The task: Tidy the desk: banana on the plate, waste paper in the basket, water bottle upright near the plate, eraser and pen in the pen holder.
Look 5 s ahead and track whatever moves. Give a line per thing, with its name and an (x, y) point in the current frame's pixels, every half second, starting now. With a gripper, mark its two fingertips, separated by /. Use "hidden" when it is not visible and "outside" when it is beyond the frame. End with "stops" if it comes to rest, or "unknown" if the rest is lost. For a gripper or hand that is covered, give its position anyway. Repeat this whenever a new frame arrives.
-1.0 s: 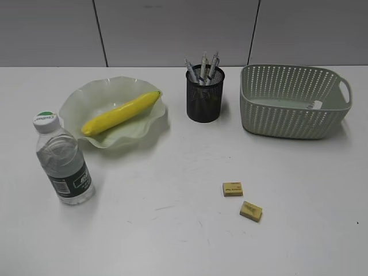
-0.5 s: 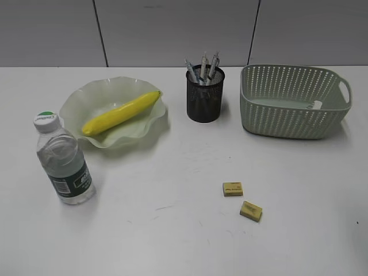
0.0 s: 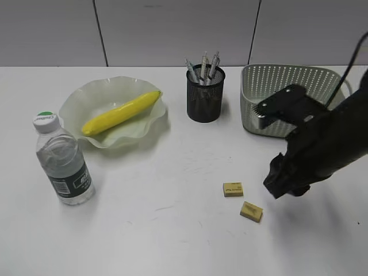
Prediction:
yellow eraser: (251, 211) hidden hidden hidden hidden (213, 98) (213, 98) (213, 98) hidden hidden (213, 98)
robot's left gripper: outside outside outside outside outside outside outside (167, 107)/(181, 131) (228, 152)/(239, 177) (226, 180)/(232, 193) (218, 45)/(226, 49)
robot's right gripper: (270, 187)/(284, 175) (241, 220)/(254, 204) (238, 205)/(245, 197) (195, 46)/(205, 42) (196, 57)/(218, 53) (256, 106)/(275, 98) outside outside stops

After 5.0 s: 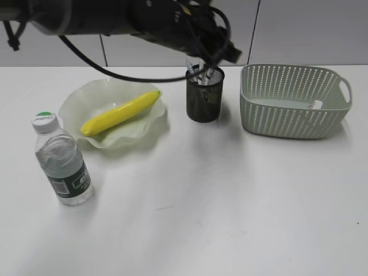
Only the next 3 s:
robot's left gripper: (218, 45)/(226, 49) (196, 53)/(207, 57) (188, 42)/(205, 49) (41, 67)/(57, 75) outside stops

